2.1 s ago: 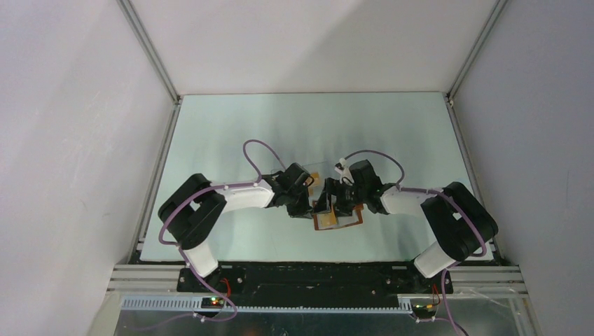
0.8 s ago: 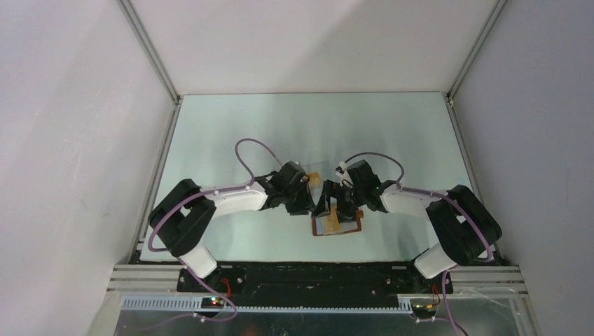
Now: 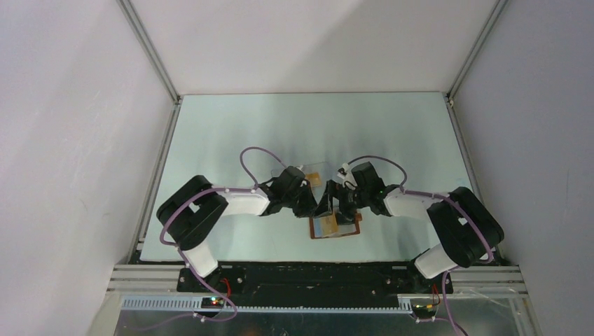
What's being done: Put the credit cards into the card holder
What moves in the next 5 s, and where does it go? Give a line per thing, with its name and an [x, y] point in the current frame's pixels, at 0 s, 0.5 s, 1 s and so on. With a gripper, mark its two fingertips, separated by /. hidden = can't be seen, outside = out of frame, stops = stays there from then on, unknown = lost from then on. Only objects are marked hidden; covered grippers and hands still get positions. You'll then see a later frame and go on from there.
brown card holder: [334, 225] [344, 225] stops
gold credit card: [329, 223] [341, 224] [342, 222] [335, 223] stops
robot's left gripper: [323, 214]/[323, 214] [322, 215]/[322, 215] [320, 216]/[321, 215] [321, 220]/[326, 218] [329, 223]/[329, 223] [323, 218]/[327, 217] [332, 217]/[334, 216] [332, 217]/[332, 217] [331, 216]/[331, 216] [325, 216]/[326, 215] [307, 219]/[313, 216]
robot's right gripper: [313, 215]/[328, 223] [322, 219]/[341, 223] [323, 216]/[342, 221] [320, 215]/[337, 223] [320, 216]/[336, 223] [320, 216]/[336, 223] [318, 214]/[334, 221] [319, 218]/[335, 225] [325, 221]/[344, 225] [334, 222]/[351, 224] [336, 226]/[338, 226]

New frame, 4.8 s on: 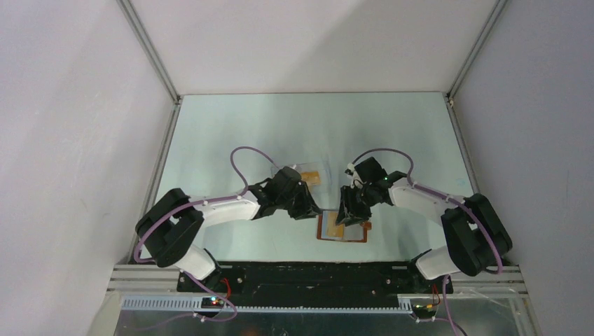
gold credit card: [336, 225] [336, 225] [337, 225] [334, 226] [329, 227] [328, 227] [325, 227] stops
robot's left gripper: [316, 214]/[320, 212] [308, 222]/[315, 218] [313, 220]/[320, 217] [318, 220]/[323, 218] [317, 219]/[318, 219] [316, 218]/[316, 218] [305, 218]/[310, 217] [324, 217]/[327, 216] [331, 226]/[331, 226] [336, 227]/[336, 227] [328, 223]/[333, 223]
robot's right gripper: [337, 223]/[344, 224] [327, 221]/[331, 222] [334, 216]/[347, 217] [327, 224]/[338, 227] [322, 226]/[335, 228] [328, 222]/[343, 224] [336, 228]/[340, 228] [341, 229]/[341, 229] [350, 226]/[351, 226] [351, 227]/[352, 227] [346, 211]/[355, 211]

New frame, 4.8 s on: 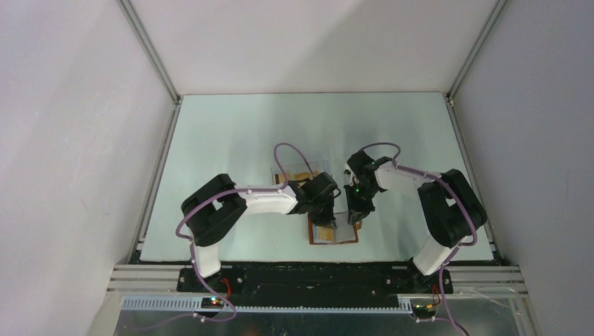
gold credit card: [325, 229] [323, 229] [321, 229] [324, 235] [331, 238] [336, 238] stops
robot's left gripper: [336, 227]/[336, 227] [318, 209]/[327, 209] [310, 209]/[320, 209] [315, 221]/[325, 221] [319, 234]/[329, 234] [297, 197]/[311, 193] [285, 171]/[296, 165] [275, 171]/[286, 166] [266, 178]/[276, 173] [277, 183]/[282, 181] [281, 182]/[281, 182]
robot's right gripper: [349, 223]/[351, 223] [342, 205]/[358, 205] [334, 241]/[355, 245] [330, 223]/[349, 232] [327, 205]/[346, 214] [335, 194]/[356, 200] [311, 167]/[331, 169] [304, 169]/[323, 169] [306, 179]/[326, 177] [306, 179]/[327, 177] [301, 173]/[320, 175]

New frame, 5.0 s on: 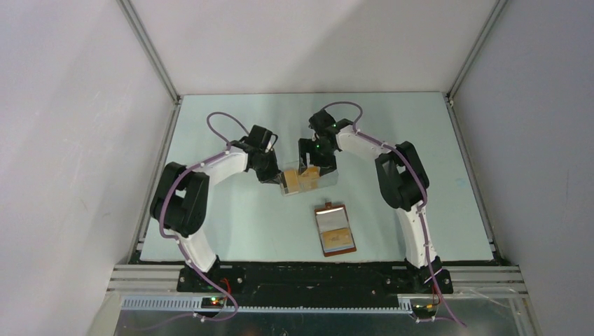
robot's right gripper: [301, 173]/[320, 175] [303, 170]/[319, 174] [294, 162]/[309, 166] [303, 167]/[324, 170] [302, 170]/[323, 171] [300, 169]/[322, 171] [298, 170]/[319, 172] [298, 163]/[316, 170] [297, 163]/[310, 169] [286, 166]/[295, 172] [287, 173]/[300, 177]

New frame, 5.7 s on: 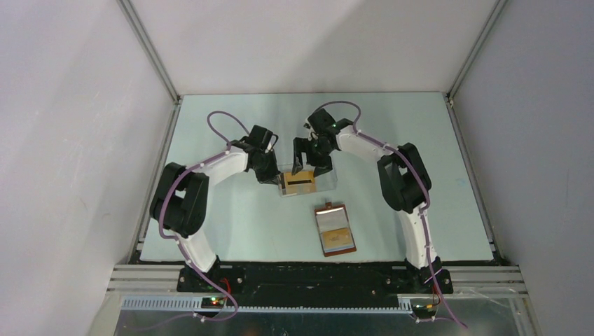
gold credit card with black stripe: [299, 177] [299, 177] [299, 177] [299, 177] [300, 176] [300, 175] [303, 174] [303, 170] [301, 164] [306, 153] [312, 149]
robot's left gripper: [280, 182]/[280, 182] [277, 167]/[284, 165] [284, 174]/[291, 172] [285, 182]/[293, 179] [291, 177]/[294, 176] [296, 174]/[296, 174] [300, 172]/[300, 172] [298, 165]/[298, 165] [295, 161]/[295, 161] [293, 149]/[293, 149] [302, 150]/[302, 150]
robot's right gripper: [294, 174]/[313, 176] [302, 178]/[310, 179] [307, 179]/[309, 179] [308, 181]/[309, 181] [307, 182]/[308, 182] [305, 181]/[306, 181] [309, 174]/[311, 175] [315, 161]/[331, 165] [315, 159]/[331, 165] [327, 149]/[338, 158] [318, 145]/[322, 152]

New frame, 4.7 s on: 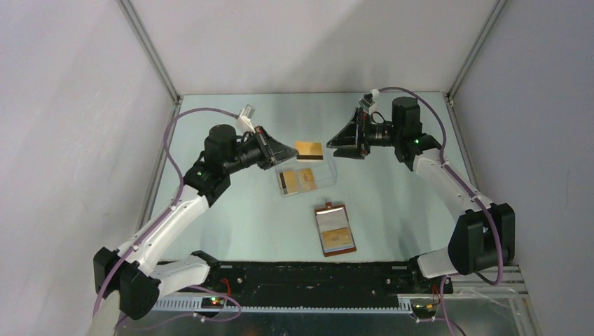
gold credit card with black stripe: [309, 150] [315, 148] [328, 156] [332, 172] [334, 187] [334, 187] [327, 162] [316, 145] [316, 144] [316, 147] [336, 154]
robot's left gripper: [298, 152]/[298, 152] [301, 149]/[301, 149] [303, 161]/[310, 157] [322, 181]/[326, 181] [314, 166]/[320, 166] [331, 194]/[333, 194] [331, 176]/[331, 176] [318, 151]/[318, 151] [319, 151]/[319, 151] [319, 152]/[319, 152] [315, 177]/[320, 172]
robot's right gripper: [327, 145]/[333, 153] [314, 142]/[315, 146] [326, 149]/[326, 149] [331, 176]/[331, 176] [332, 181]/[332, 181] [332, 183]/[332, 183] [336, 164]/[344, 170] [333, 152]/[335, 158] [321, 143]/[320, 146] [315, 146]/[315, 146] [336, 154]/[336, 154]

